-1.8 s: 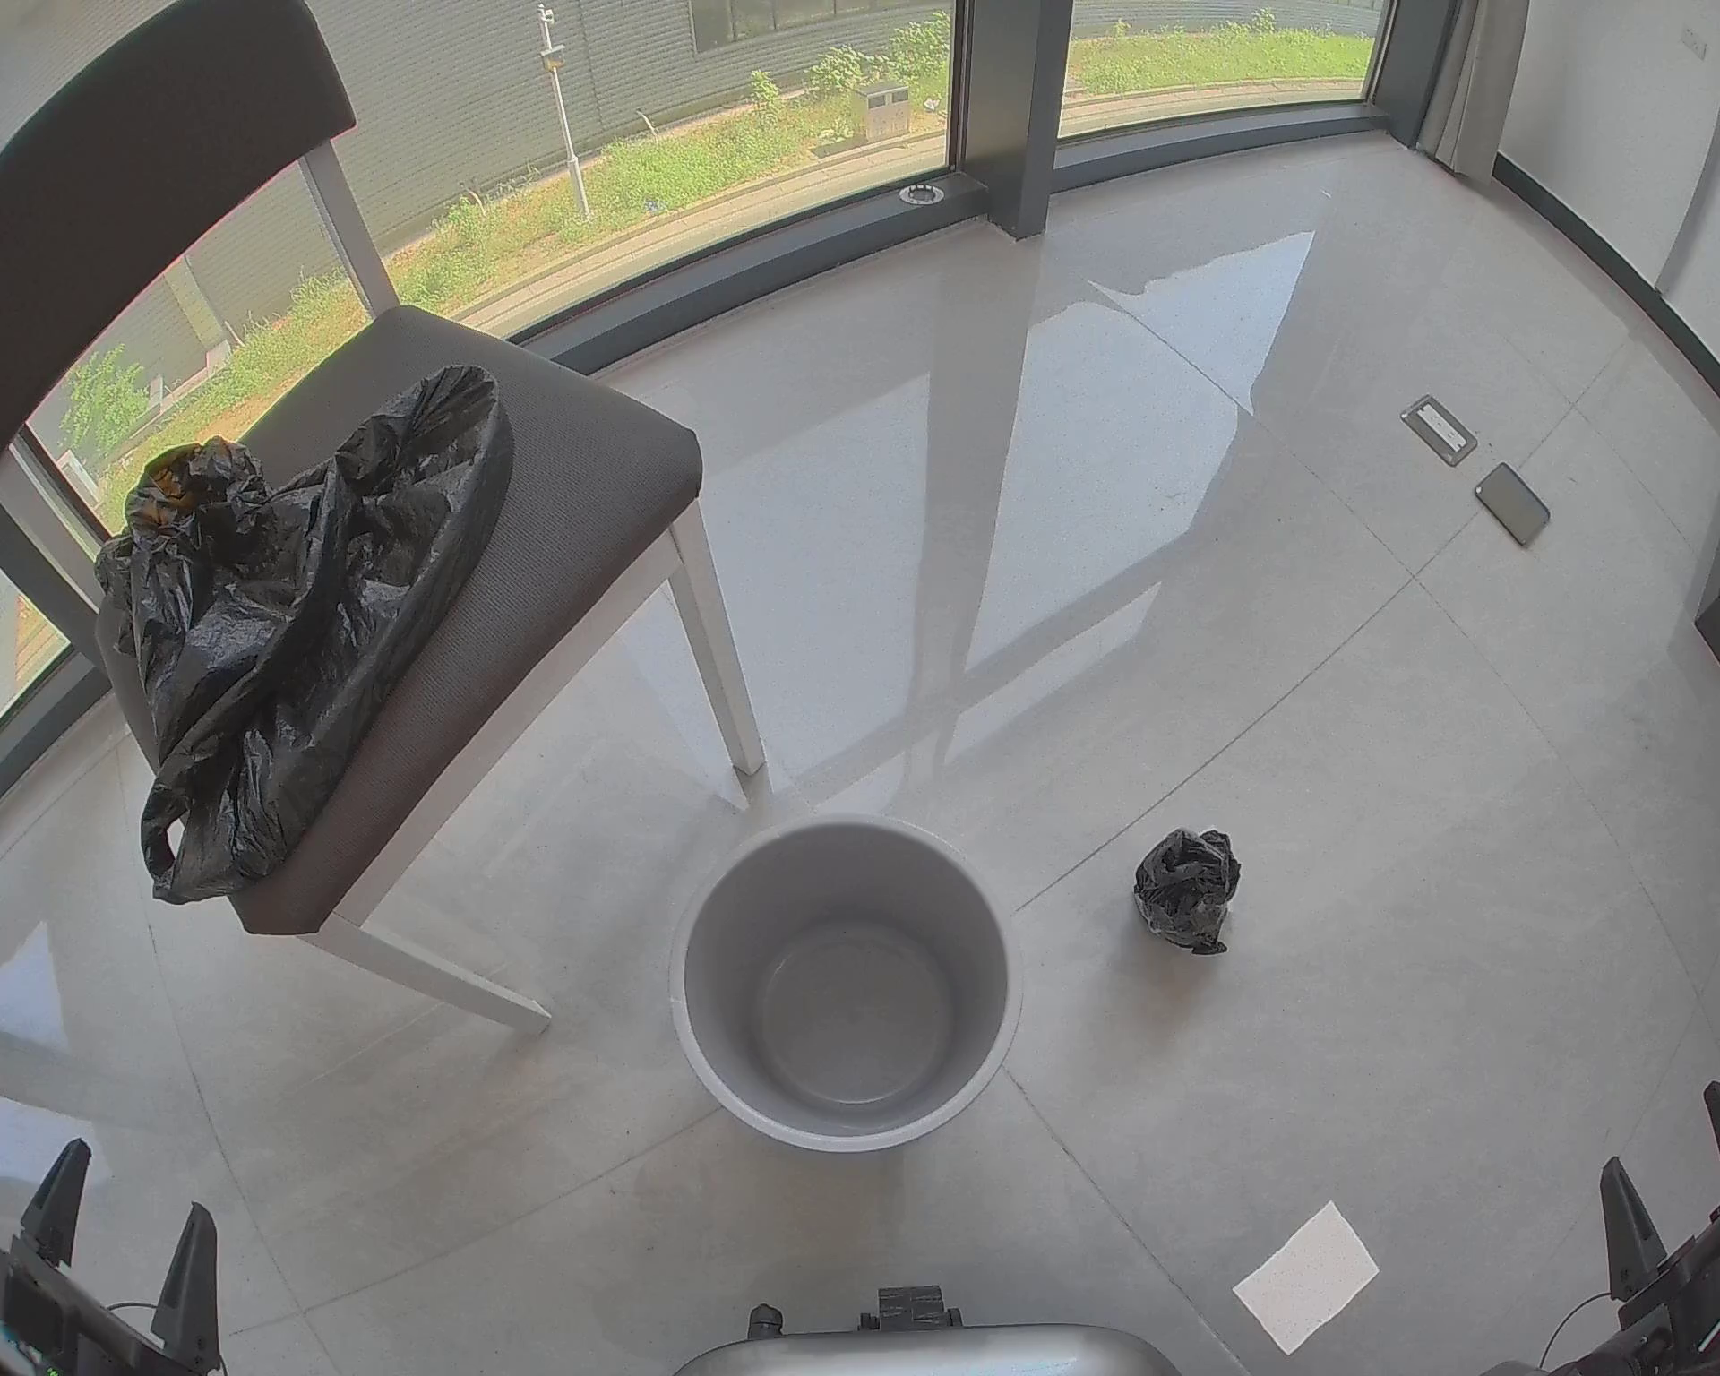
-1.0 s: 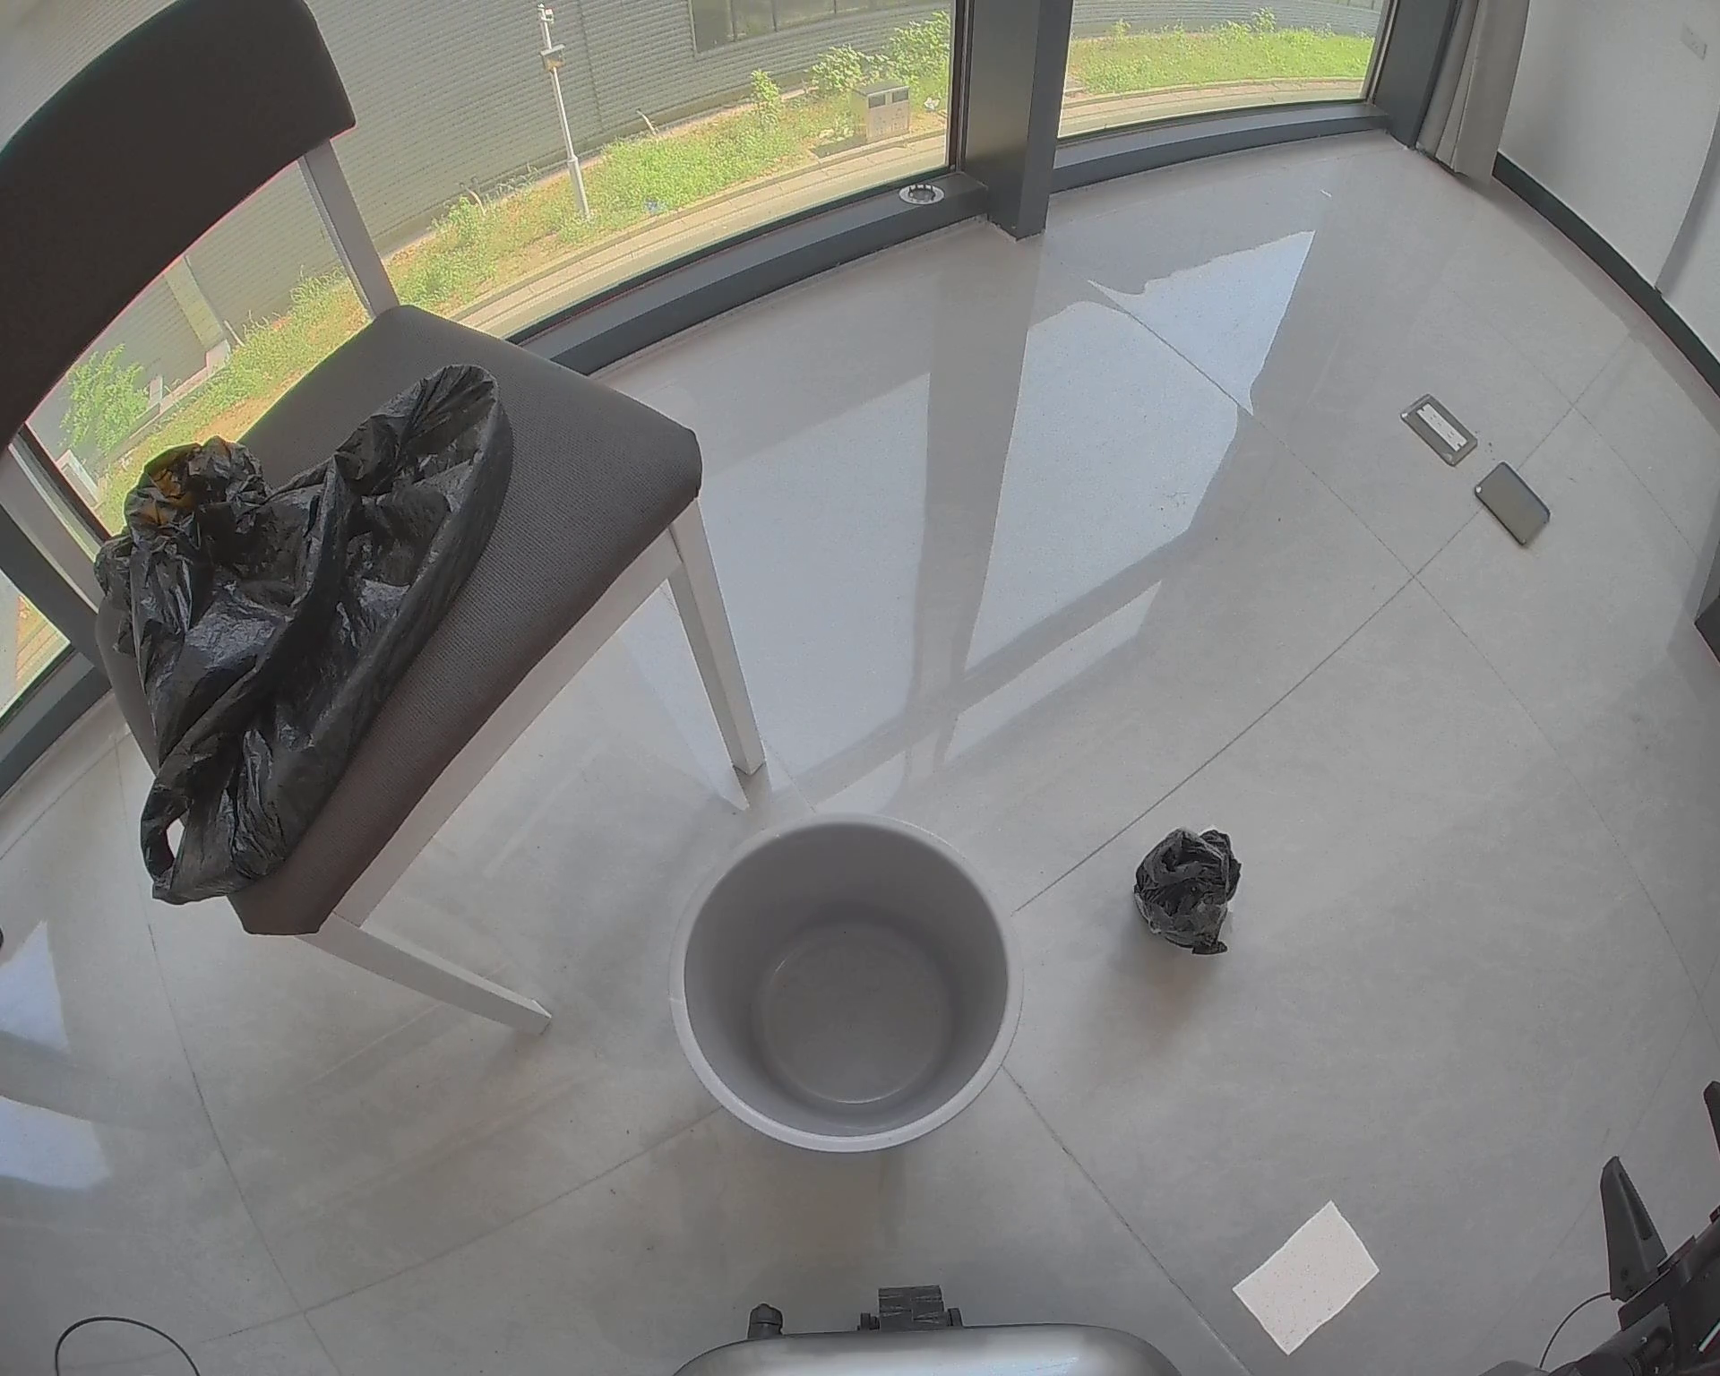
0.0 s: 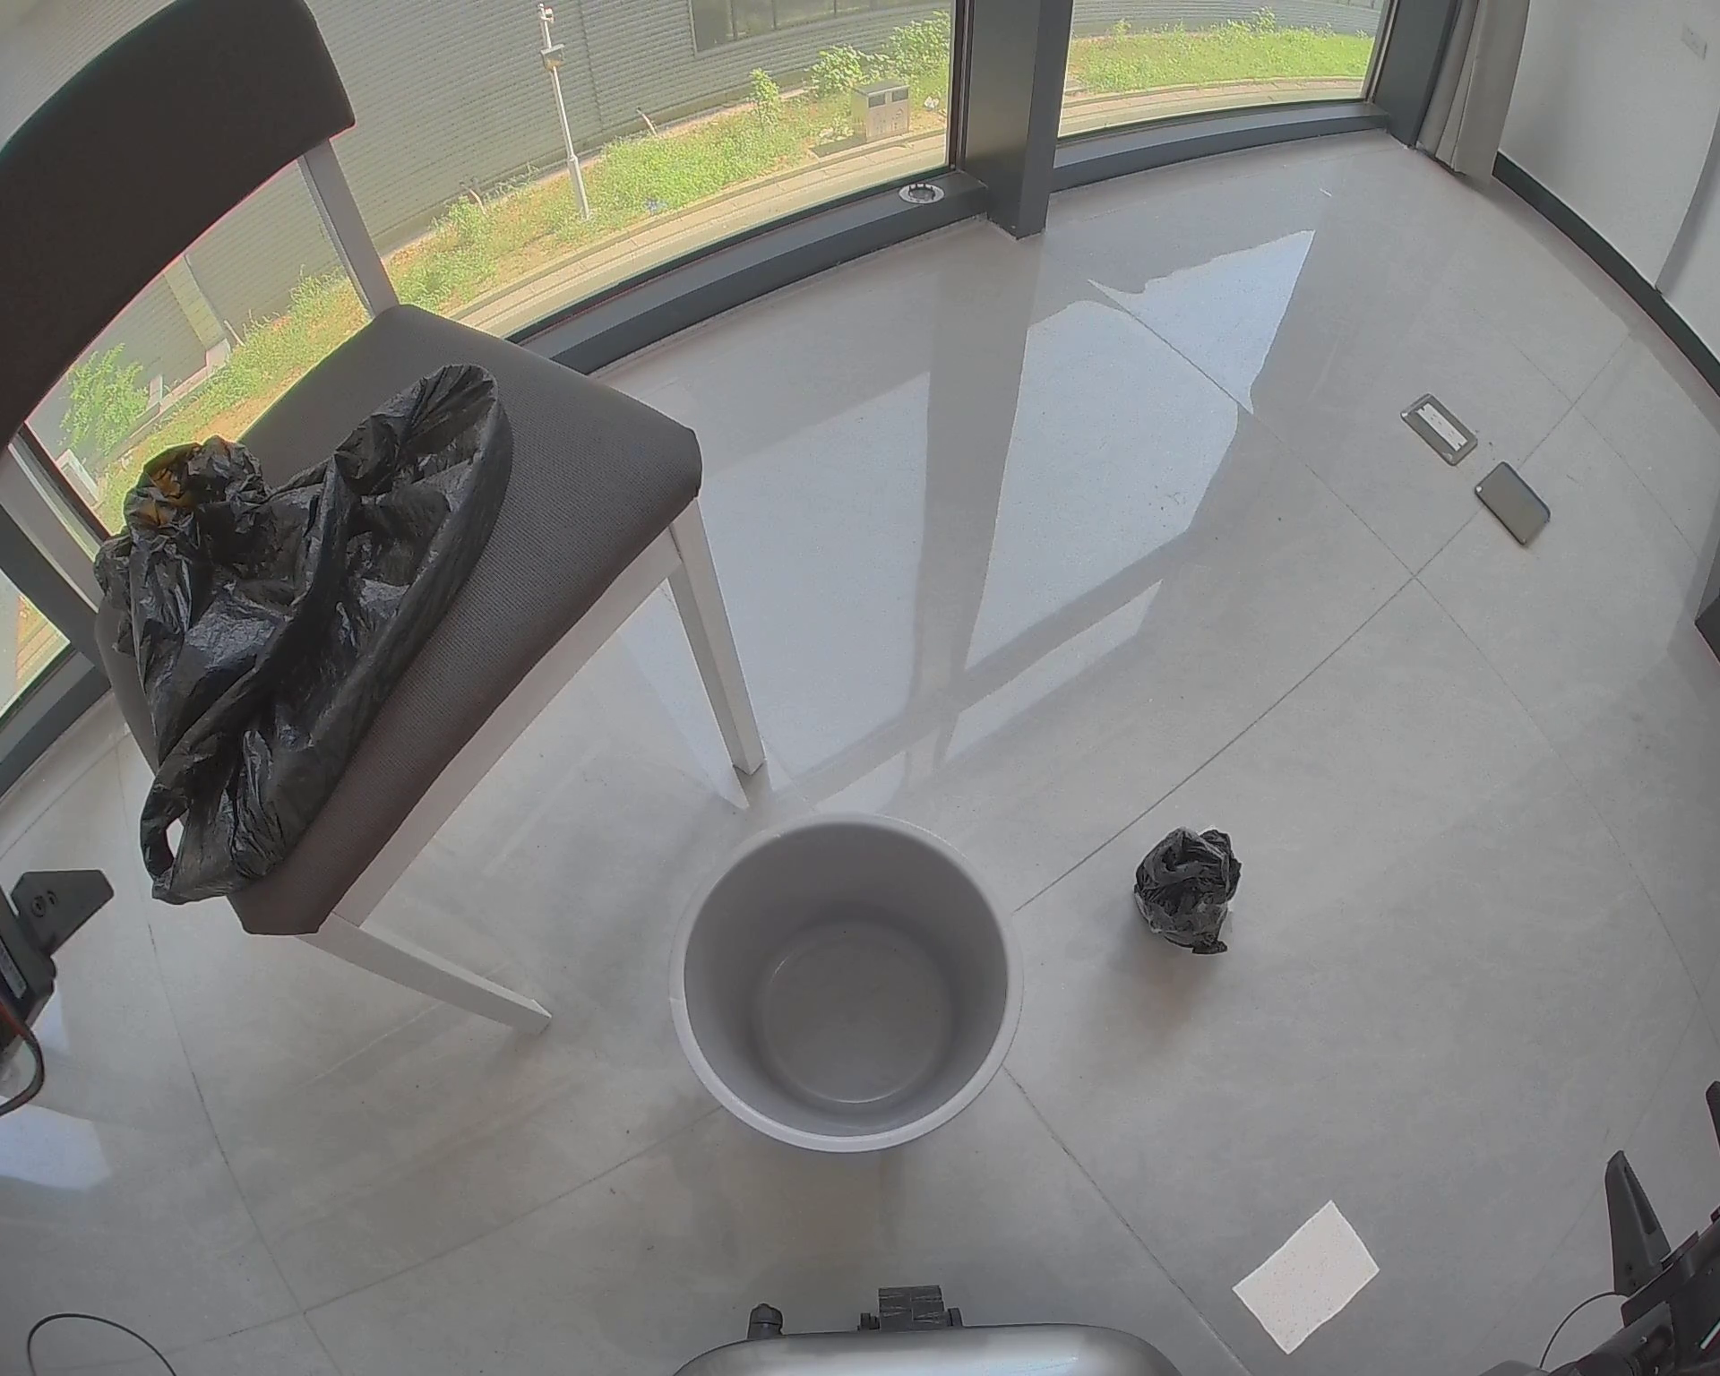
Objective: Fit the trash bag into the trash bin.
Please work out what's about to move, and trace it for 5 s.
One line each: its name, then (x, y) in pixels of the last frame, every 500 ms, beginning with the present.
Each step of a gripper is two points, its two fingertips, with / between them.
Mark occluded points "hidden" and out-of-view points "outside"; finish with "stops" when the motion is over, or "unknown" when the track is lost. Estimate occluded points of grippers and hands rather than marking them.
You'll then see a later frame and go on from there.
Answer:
black plastic trash bag: (290, 613) (290, 613) (290, 613) (290, 613) (290, 613) (290, 613) (290, 613) (289, 613) (292, 606) (304, 591) (319, 582)
robot's left gripper: (39, 995)/(112, 895) (85, 917)/(159, 825) (69, 915)/(136, 833) (87, 903)/(152, 817) (137, 894)/(203, 808) (148, 882)/(211, 791) (162, 871)/(223, 778) (197, 836)/(203, 827) (187, 807)/(191, 801) (164, 730)/(169, 726) (210, 697)/(216, 694)
robot's right gripper: (1621, 1154)/(1710, 1092) (1624, 1150)/(1713, 1091) (1625, 1149)/(1713, 1091) (1625, 1149)/(1713, 1091) (1625, 1149)/(1714, 1091) (1625, 1149)/(1714, 1091) (1625, 1149)/(1714, 1091) (1625, 1149)/(1713, 1091) (1616, 1159)/(1709, 1091) (1643, 1132)/outside (1640, 1008)/(1715, 974)

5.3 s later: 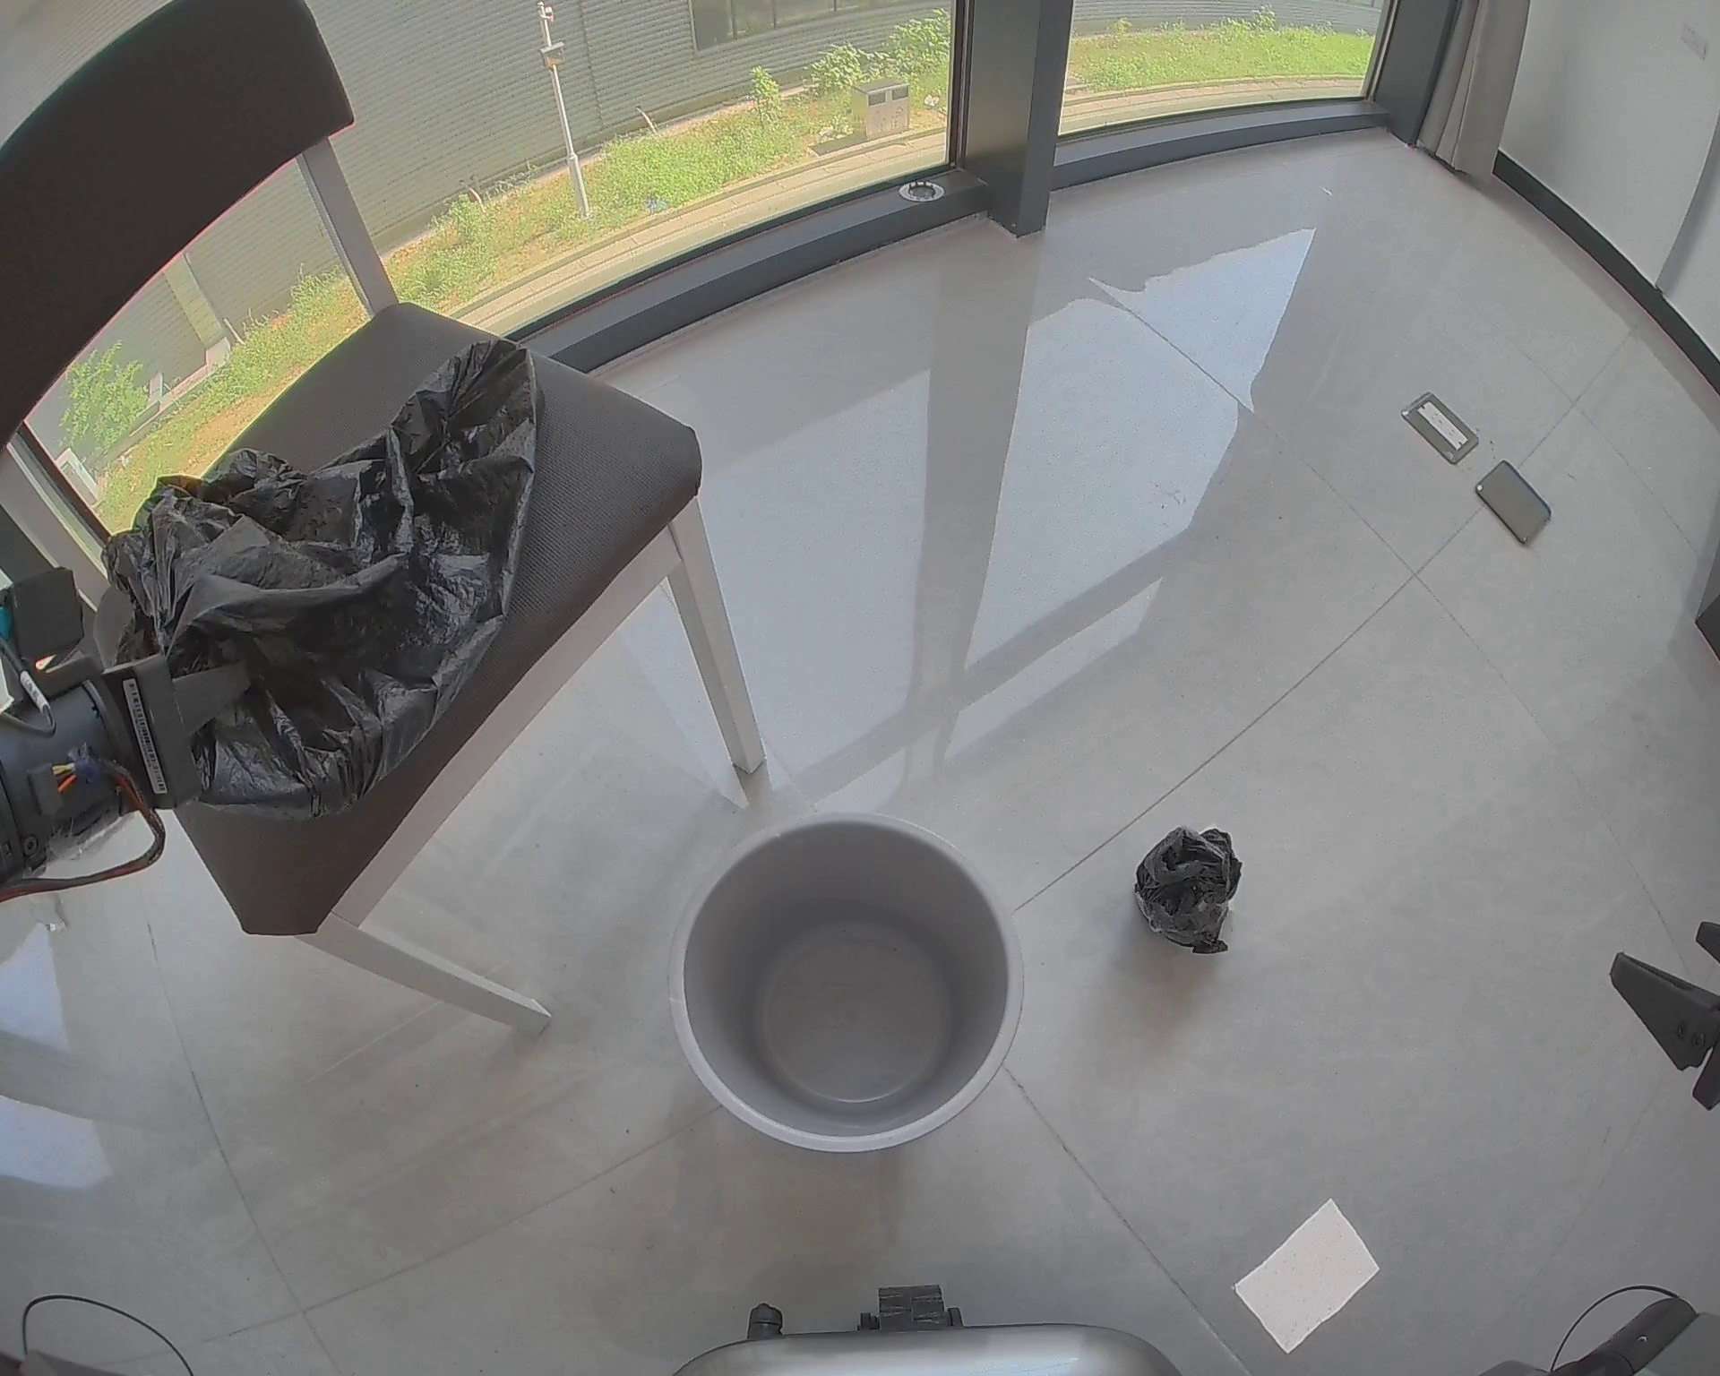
black plastic trash bag: (331, 581) (391, 556) (497, 563) (611, 650) (644, 570) (668, 483) (684, 438) (693, 413) (696, 402) (701, 414) (708, 441)
robot's left gripper: (242, 678)/(248, 677) (306, 558)/(313, 557) (435, 502)/(444, 502) (550, 419)/(560, 418) (605, 232)/(617, 227) (638, 168)/(650, 162) (661, 86)/(673, 78) (680, 55)/(692, 48) (683, 17)/(695, 8) (689, 2)/outside (683, 24)/(696, 16)
robot's right gripper: (1622, 960)/(1702, 934) (1580, 889)/(1666, 852) (1495, 886)/(1589, 839) (1382, 862)/(1486, 814) (1186, 832)/(1308, 770) (975, 837)/(1126, 774) (871, 864)/(1029, 794) (809, 813)/(970, 757) (782, 791)/(943, 739) (787, 752)/(950, 706) (875, 758)/(883, 755)

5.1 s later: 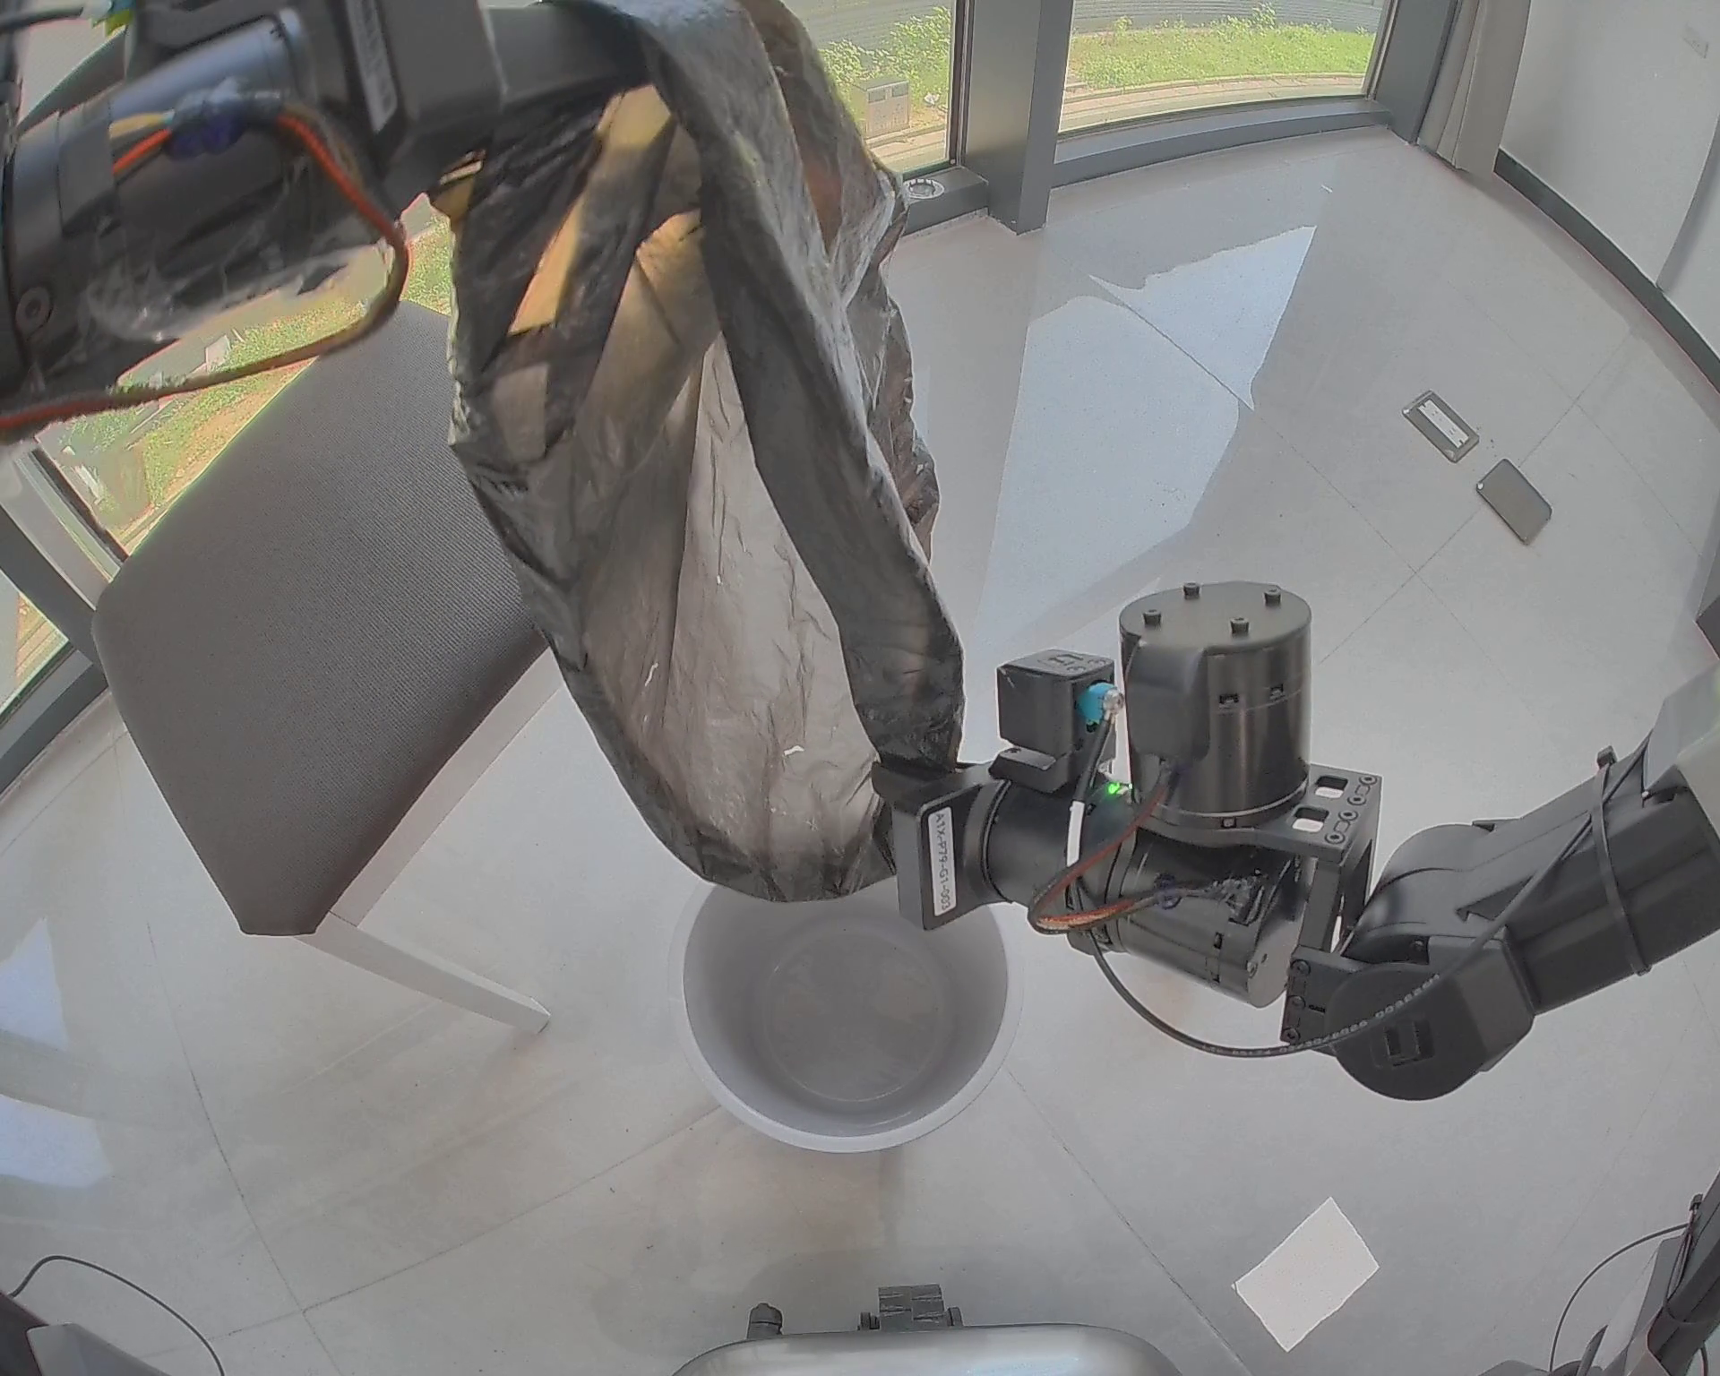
black plastic trash bag: (709, 446) (773, 719) (770, 867) (727, 944) (711, 1035) (773, 1085) (844, 1073) (909, 1072) (908, 1031) (886, 1003) (872, 994)
robot's left gripper: (683, 70)/(697, 62) (650, 408)/(662, 405) (486, 641)/(497, 641) (395, 735)/(405, 737) (339, 859)/(348, 863) (430, 944)/(440, 949) (597, 969)/(608, 975) (733, 922)/(743, 926) (658, 915)/(668, 917) (644, 887)/(652, 889) (626, 866)/(633, 867)
robot's right gripper: (880, 777)/(888, 774) (1041, 1011)/(1047, 1006) (1093, 1101)/(1099, 1095) (1100, 1101)/(1106, 1095) (1092, 1172)/(1098, 1166) (1126, 1191)/(1131, 1186) (1109, 1181)/(1115, 1177) (1160, 1189)/(1165, 1186) (1127, 1060)/(1132, 1057) (1090, 1011)/(1095, 1008) (1111, 1061)/(1116, 1058)

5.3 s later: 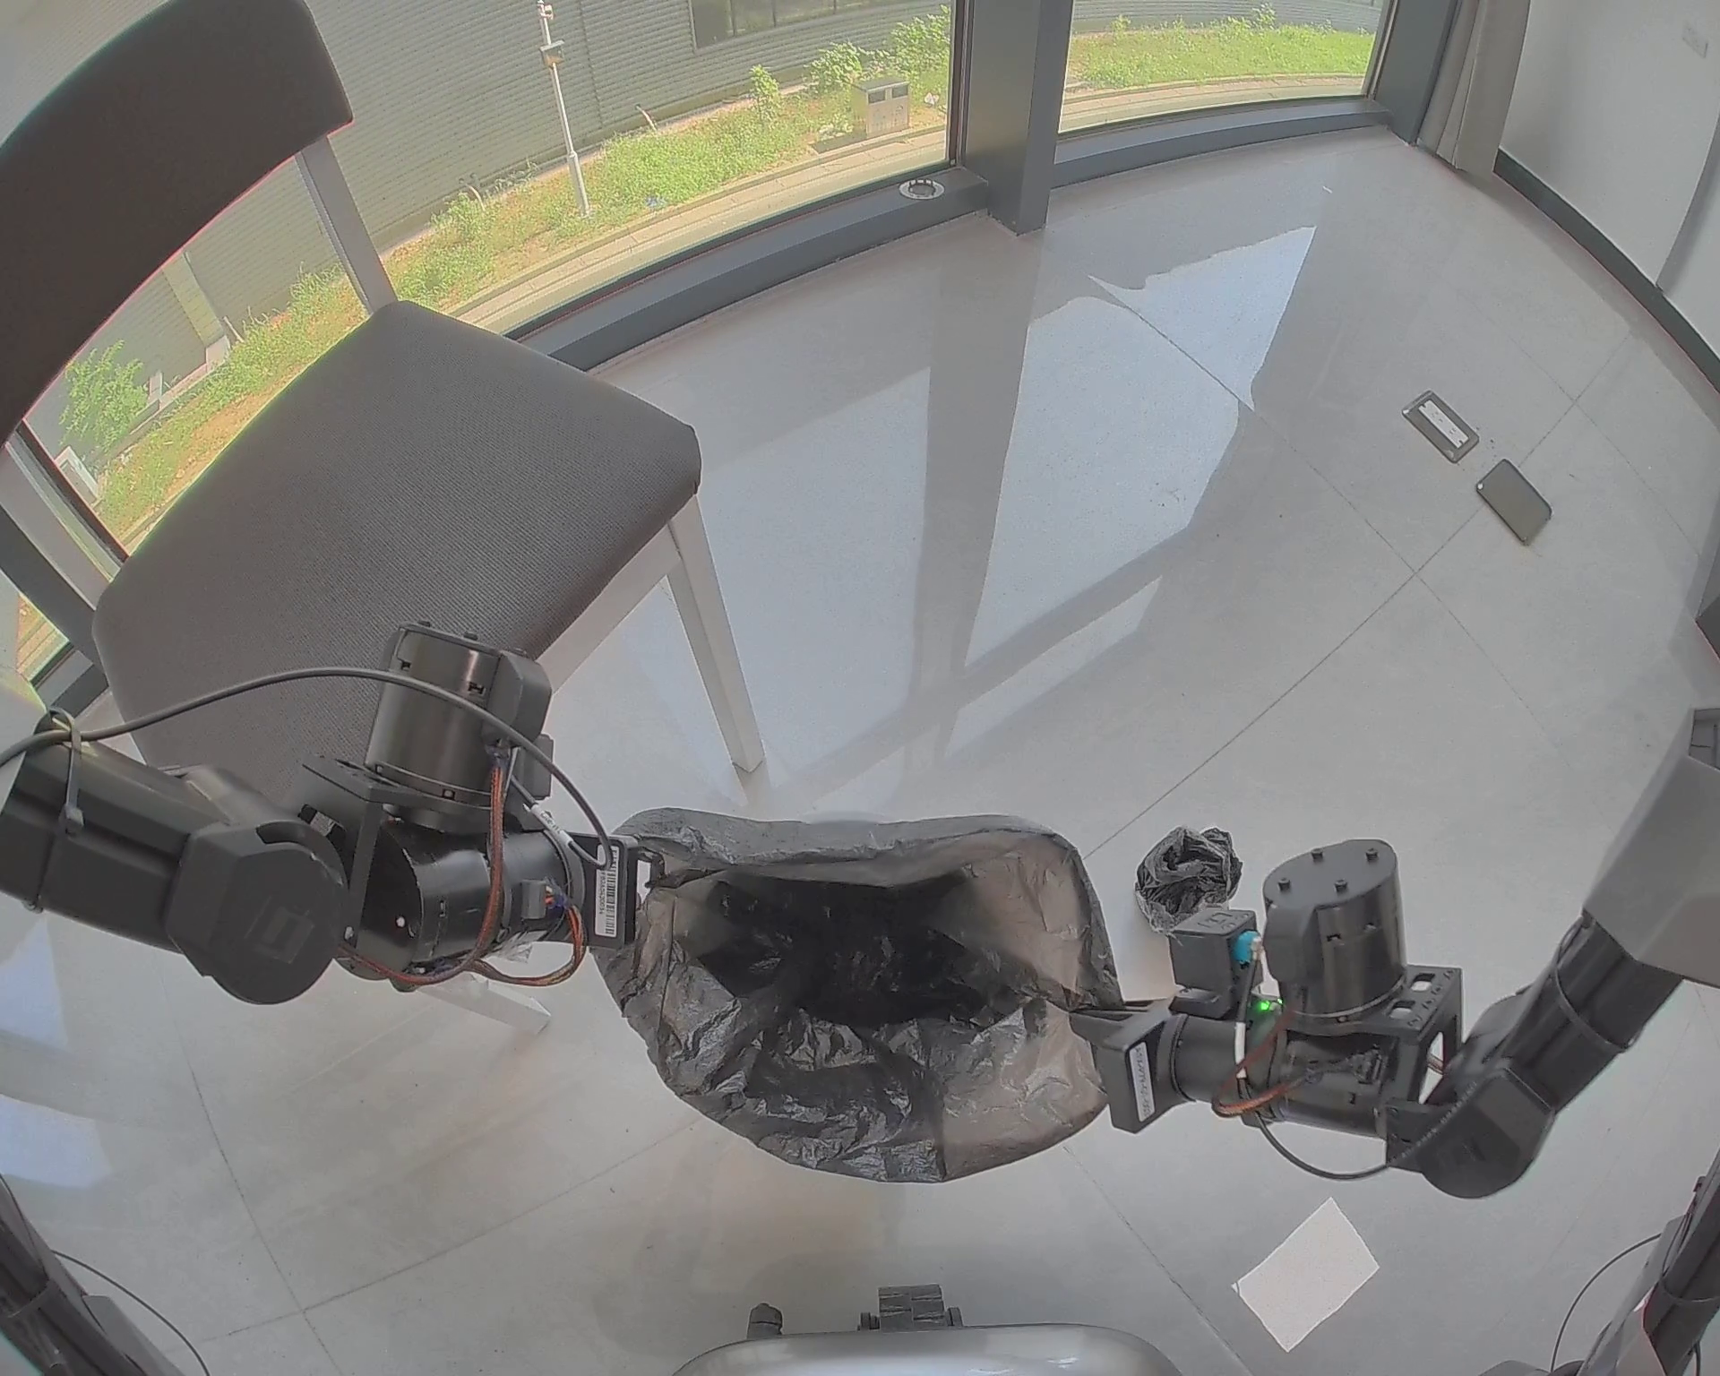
black plastic trash bag: (863, 989) (874, 947) (867, 925) (843, 943) (852, 963) stops
robot's left gripper: (601, 874)/(610, 875) (633, 814)/(641, 814) (642, 801)/(650, 802) (632, 800)/(640, 800) (607, 846)/(615, 847) (585, 865)/(598, 866) (499, 844)/(656, 856) (489, 818)/(649, 828) (497, 810)/(657, 820) stops
robot's right gripper: (1077, 1020)/(1082, 1017) (1061, 980)/(1067, 978) (1082, 911)/(1086, 910) (1042, 924)/(1151, 887) (1047, 939)/(1159, 885) (1010, 995)/(1125, 922) (967, 1060)/(1072, 949) (817, 1090)/(904, 954) (780, 1148)/(858, 1015) (778, 1148)/(854, 1021) (813, 1110)/(829, 1084)

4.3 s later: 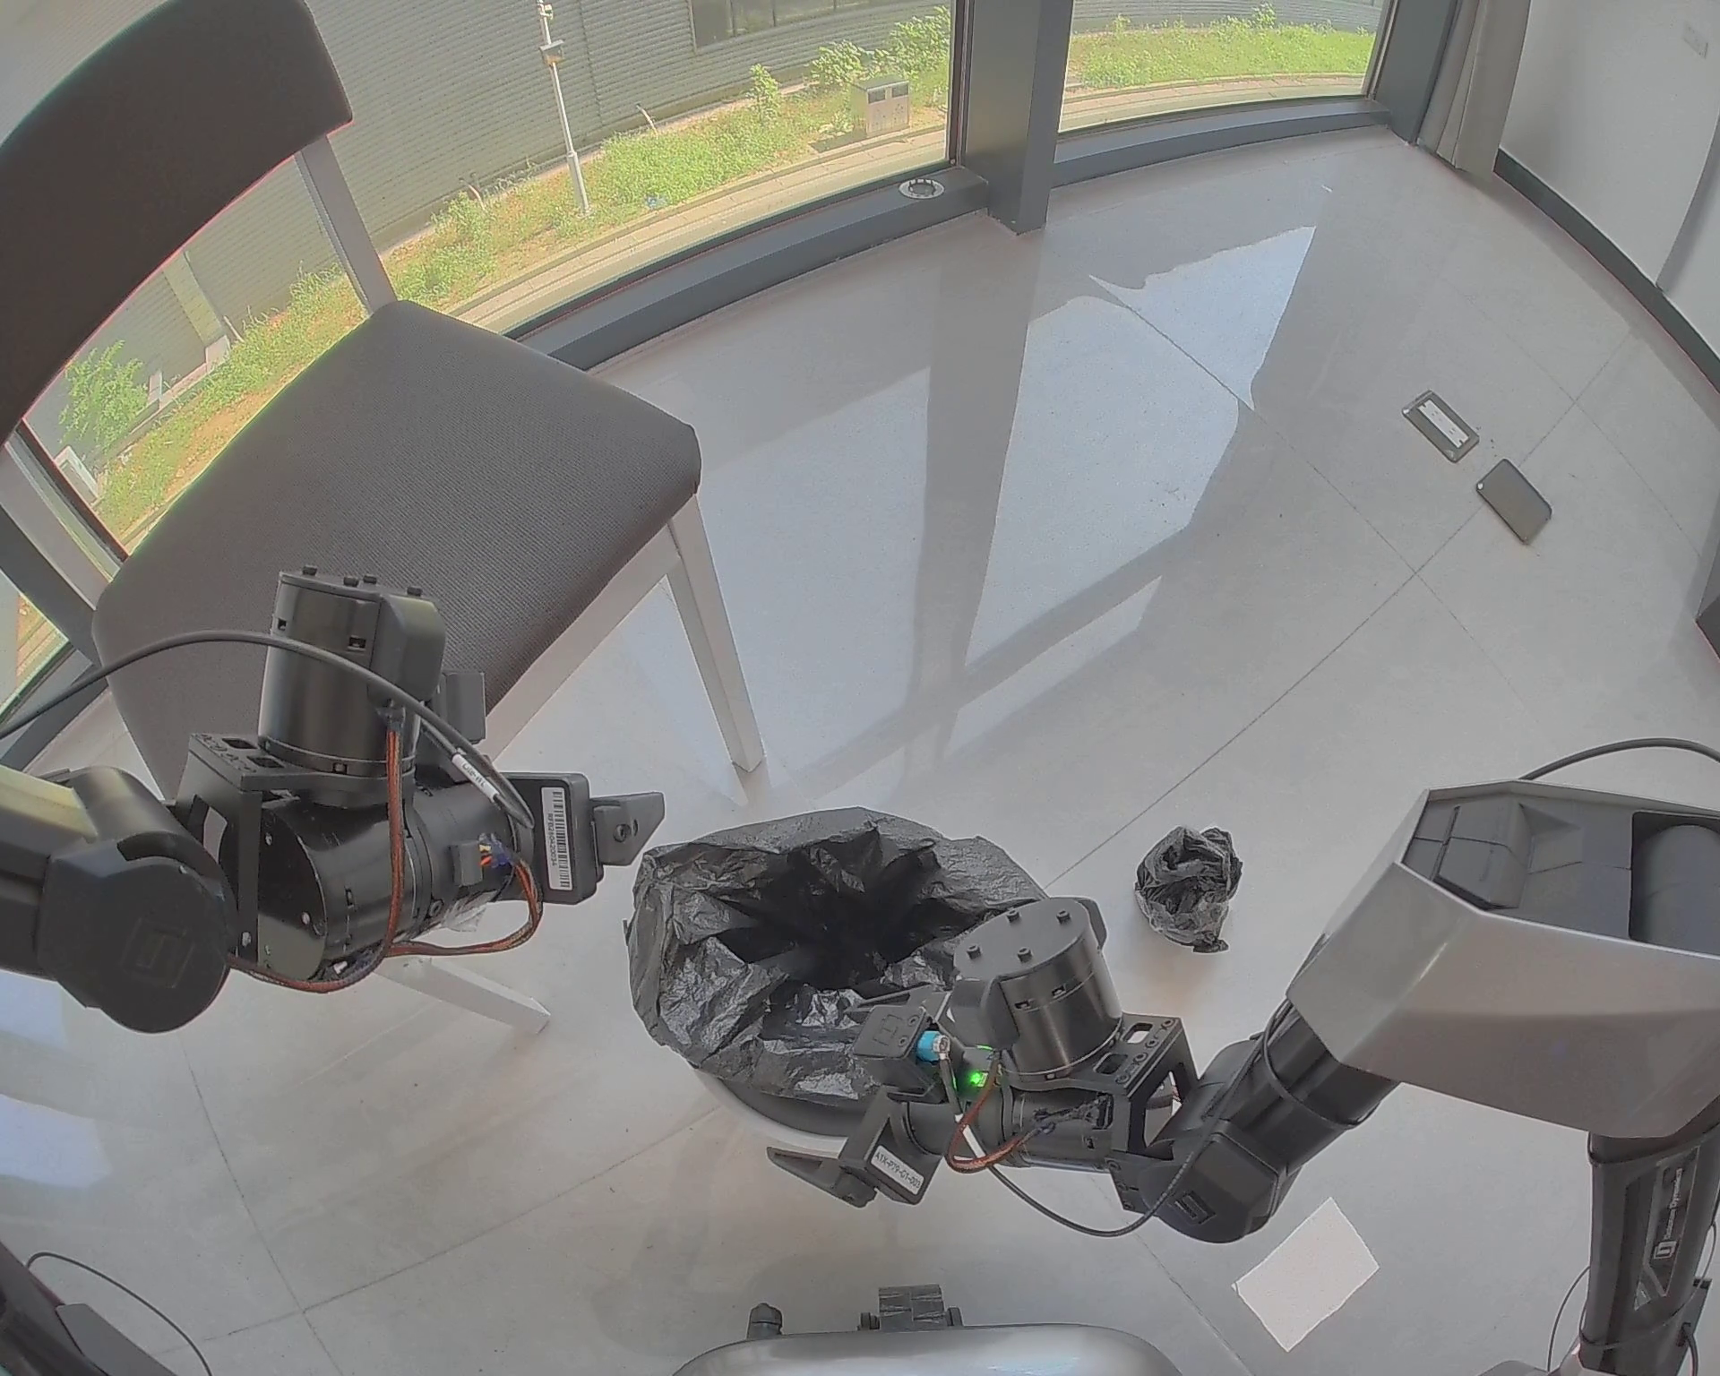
robot's left gripper: (498, 807)/(658, 815) (499, 802)/(659, 810) (498, 803)/(658, 810) (499, 798)/(659, 805) (499, 797)/(660, 803) (499, 798)/(659, 804) (498, 797)/(658, 803) (501, 783)/(661, 786) (500, 783)/(660, 787) (498, 779)/(658, 782) (527, 790)/(692, 799)
robot's right gripper: (777, 1152)/(853, 1022) (783, 1147)/(850, 1034) (820, 1112)/(823, 1107) (771, 1186)/(774, 1180) (768, 1191)/(777, 1173) (777, 1223)/(845, 1087) (776, 1215)/(842, 1086) (802, 1259)/(862, 1127) (787, 1178)/(860, 1054) (845, 1245)/(911, 1122) (854, 1133)/(939, 1008)

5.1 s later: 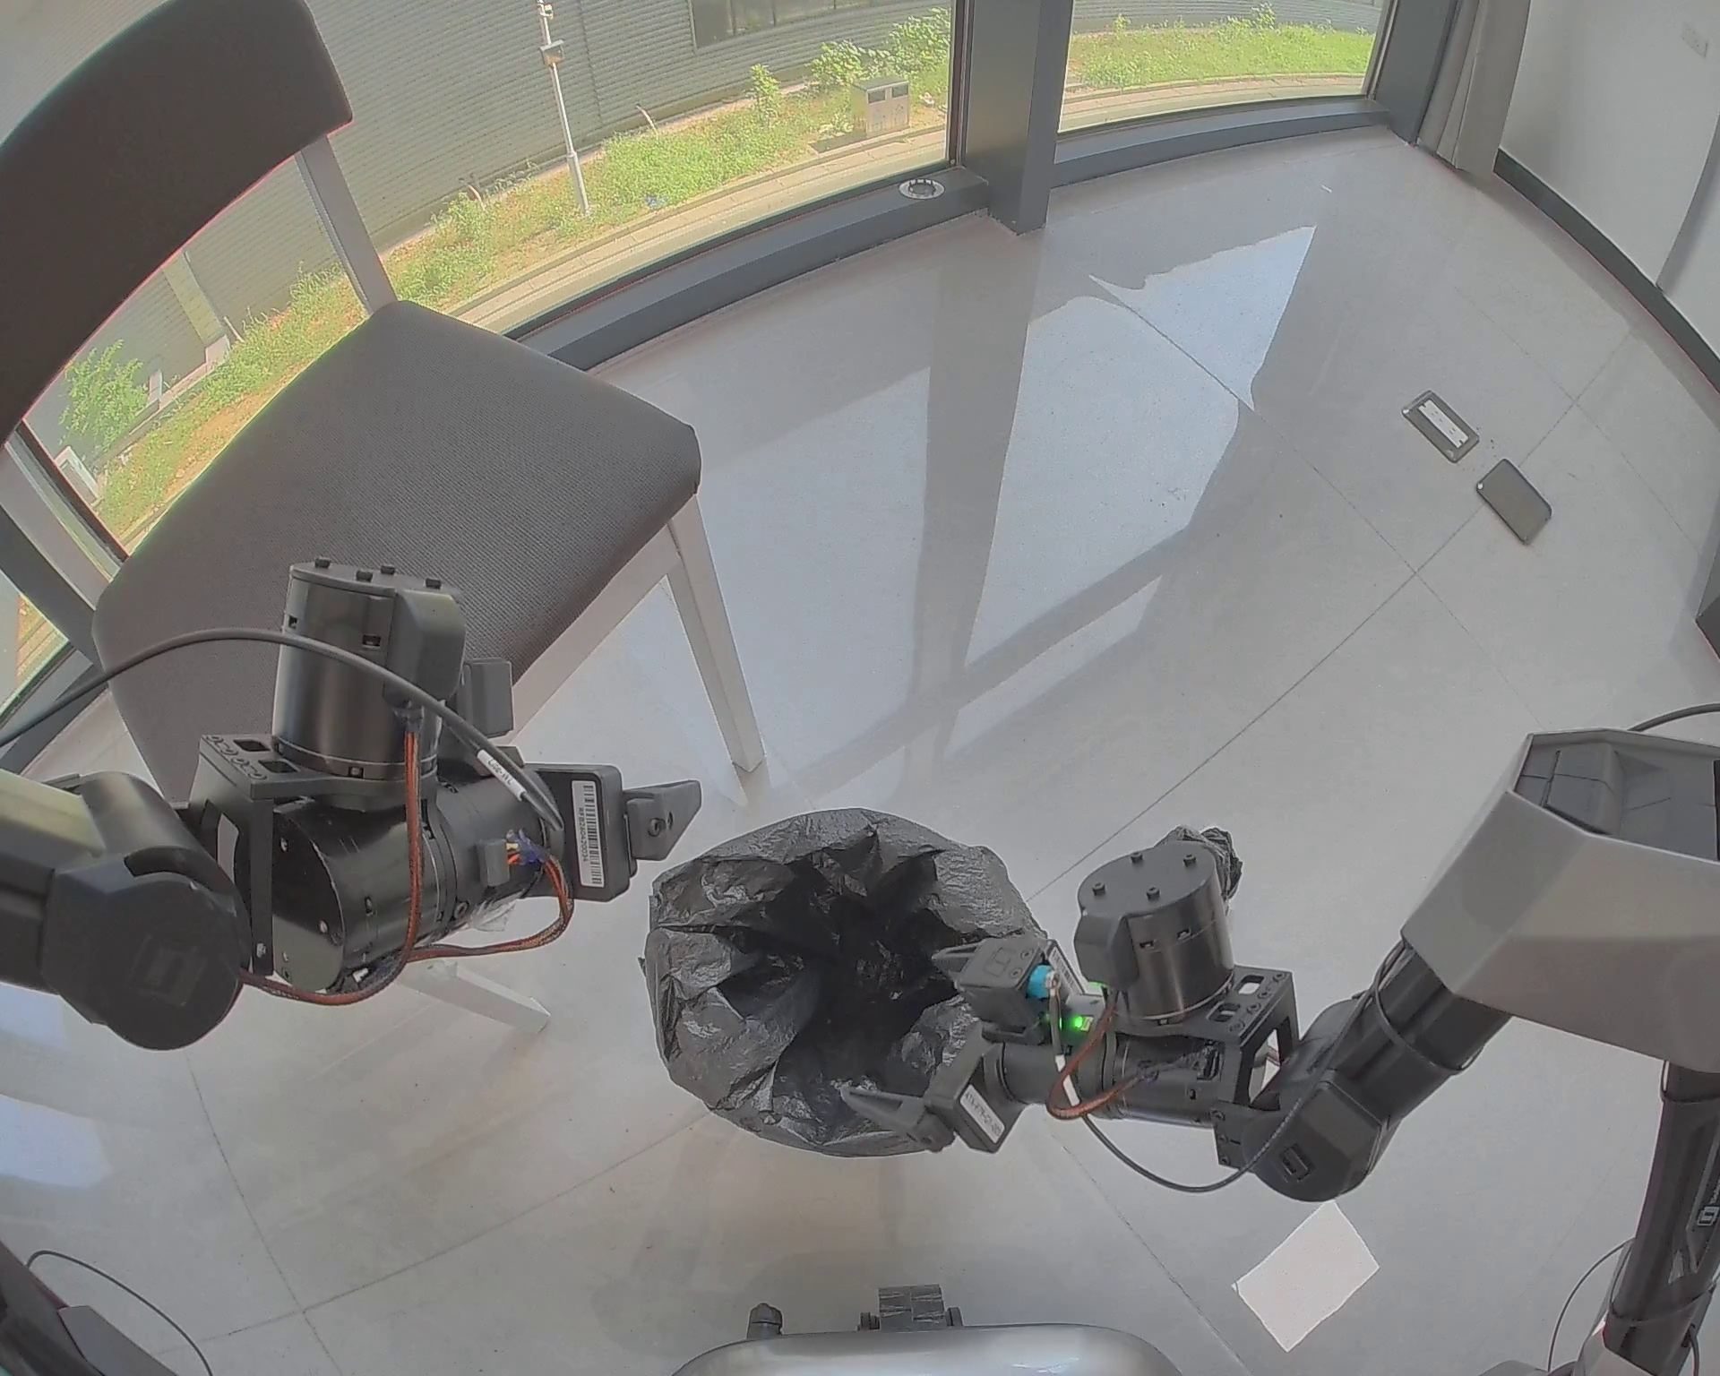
small crumpled black plastic wad: (1185, 890) (1185, 890) (1185, 890) (1185, 890) (1185, 890) (1185, 890) (1185, 890) (1183, 890) (1193, 873) (1207, 852) (1223, 798)
robot's left gripper: (530, 794)/(695, 803) (531, 802)/(696, 813) (527, 802)/(691, 810) (531, 812)/(696, 824) (546, 821)/(711, 835) (560, 821)/(728, 837) (566, 815)/(734, 830) (566, 814)/(734, 829) (564, 803)/(733, 815) (563, 810)/(731, 821) (561, 836)/(727, 851)
robot's right gripper: (850, 1095)/(939, 972) (833, 1063)/(920, 954) (885, 1049)/(971, 948) (856, 1023)/(945, 920) (841, 959)/(939, 852) (1035, 840)/(1135, 761) (1137, 865)/(1228, 795) (1136, 877)/(1222, 815) (1152, 884)/(1230, 832) (1192, 869)/(1196, 866) (1234, 782)/(1239, 778)

